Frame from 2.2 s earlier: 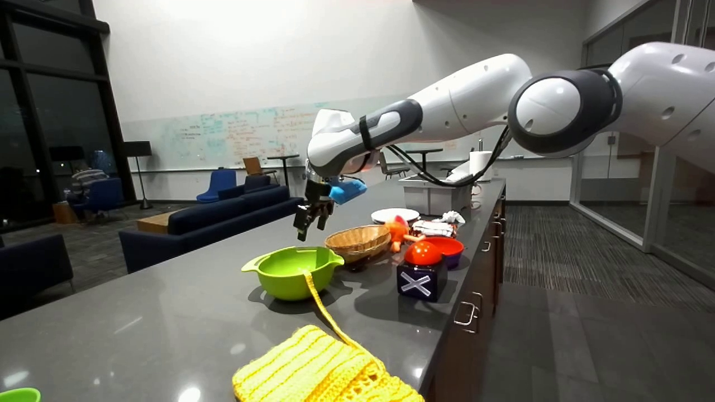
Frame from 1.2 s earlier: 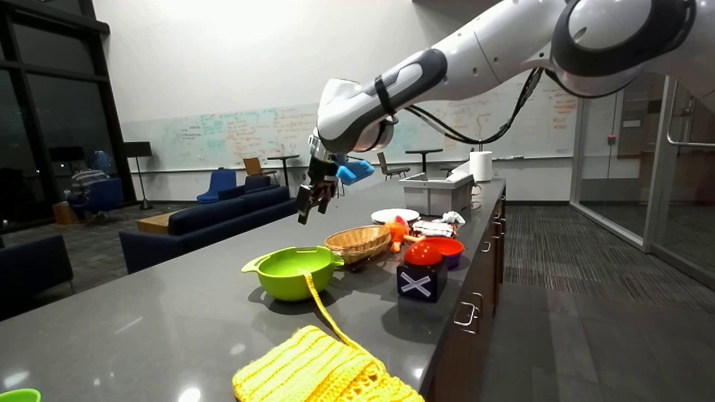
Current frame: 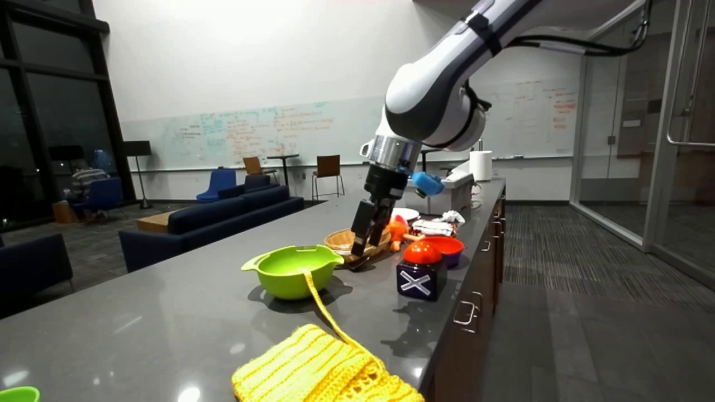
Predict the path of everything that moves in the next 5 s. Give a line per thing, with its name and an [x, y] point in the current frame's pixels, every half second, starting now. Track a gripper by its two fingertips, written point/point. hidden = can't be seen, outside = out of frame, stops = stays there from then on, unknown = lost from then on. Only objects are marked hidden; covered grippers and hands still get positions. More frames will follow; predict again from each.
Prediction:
yellow knitted cloth: [325, 379] [325, 379] [325, 379] [325, 379] [325, 379] [325, 379] [325, 379] [325, 379] [325, 379] [328, 375] [342, 344]
gripper: [372, 246]/[356, 255] [388, 274]/[376, 283] [384, 297]/[374, 307] [375, 314]/[366, 327] [361, 334]/[355, 351] [348, 351]/[347, 372] [349, 368]/[354, 393] [351, 375]/[360, 401] [351, 381]/[355, 392] [353, 382]/[354, 384] [358, 333]/[358, 334]

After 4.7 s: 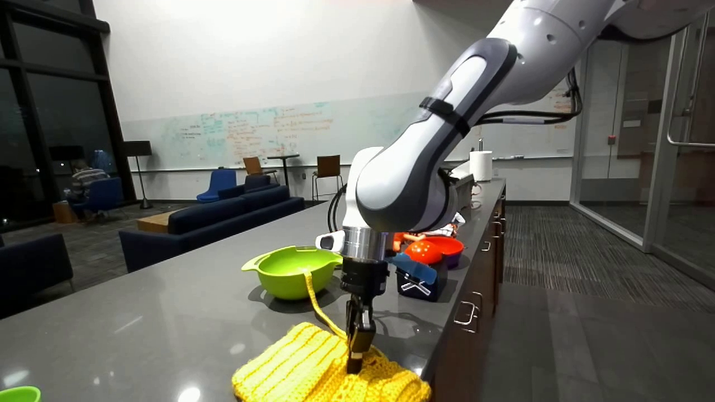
yellow knitted cloth: [328, 373] [349, 329] [348, 328] [341, 338] [334, 347] [321, 362] [328, 351] [346, 328] [364, 305] [345, 325] [325, 346]
gripper: [353, 371]/[353, 373] [364, 315]/[364, 316] [375, 289]/[375, 290] [367, 312]/[367, 313] [349, 341]/[349, 343] [335, 372]/[335, 374] [341, 349]/[341, 350] [365, 307]/[365, 309] [377, 294]/[376, 295] [363, 309]/[363, 310] [342, 341]/[341, 343]

